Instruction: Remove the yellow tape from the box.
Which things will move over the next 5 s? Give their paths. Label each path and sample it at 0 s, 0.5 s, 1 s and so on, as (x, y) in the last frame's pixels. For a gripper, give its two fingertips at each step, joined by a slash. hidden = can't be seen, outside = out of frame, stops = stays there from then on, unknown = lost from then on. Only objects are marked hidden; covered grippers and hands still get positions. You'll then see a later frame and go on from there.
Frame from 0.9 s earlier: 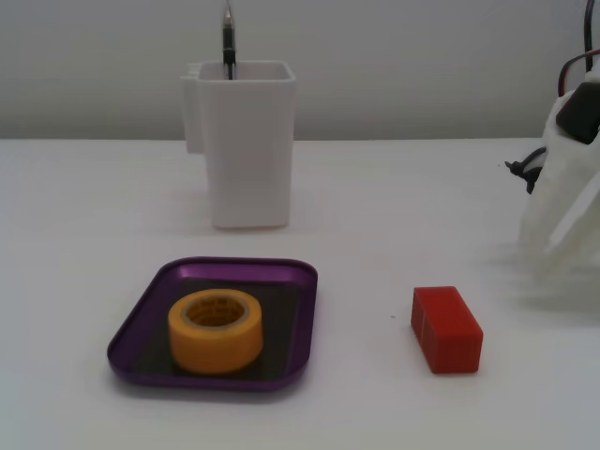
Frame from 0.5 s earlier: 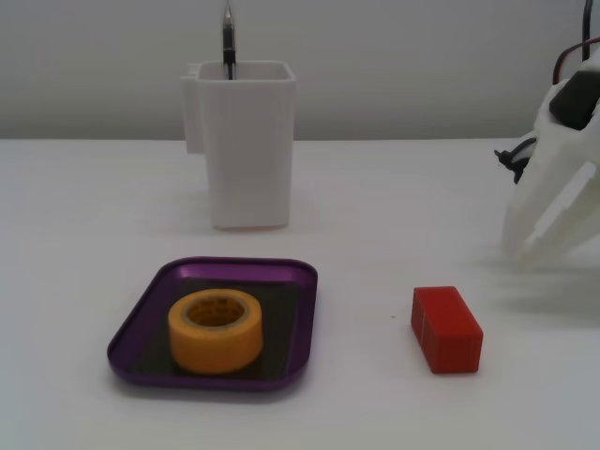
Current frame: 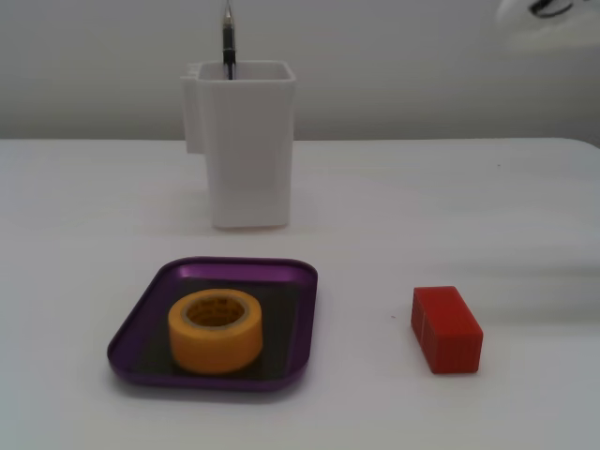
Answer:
yellow tape roll: (216, 331) (216, 331) (216, 331) (215, 332) (213, 334) (211, 336) (211, 337) (205, 339) (213, 337) stops
white robot gripper: outside (457, 164)/(479, 172) (275, 246)/(329, 247) (199, 278)/(267, 275) (192, 275)/(264, 272) (186, 272)/(260, 269) (192, 301)/(270, 294) (196, 340)/(271, 330) (211, 333)/(287, 317) (206, 319)/(282, 306) (205, 314)/(280, 303)

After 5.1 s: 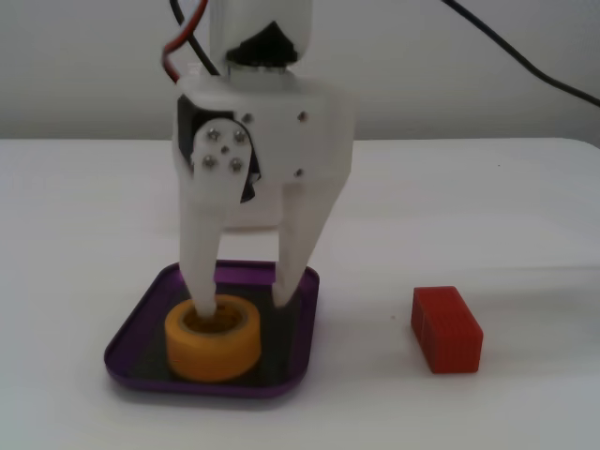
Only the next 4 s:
yellow tape roll: (213, 337) (234, 335) (207, 185) (332, 162) (422, 228) (436, 269) (427, 272) stops
white robot gripper: (206, 316)/(280, 305) (248, 328)/(286, 337) (222, 178)/(268, 192) (344, 158)/(376, 177) (432, 226)/(458, 243) (438, 230)/(472, 244) (426, 150)/(468, 165) (478, 136)/(512, 162) (478, 226)/(514, 249)

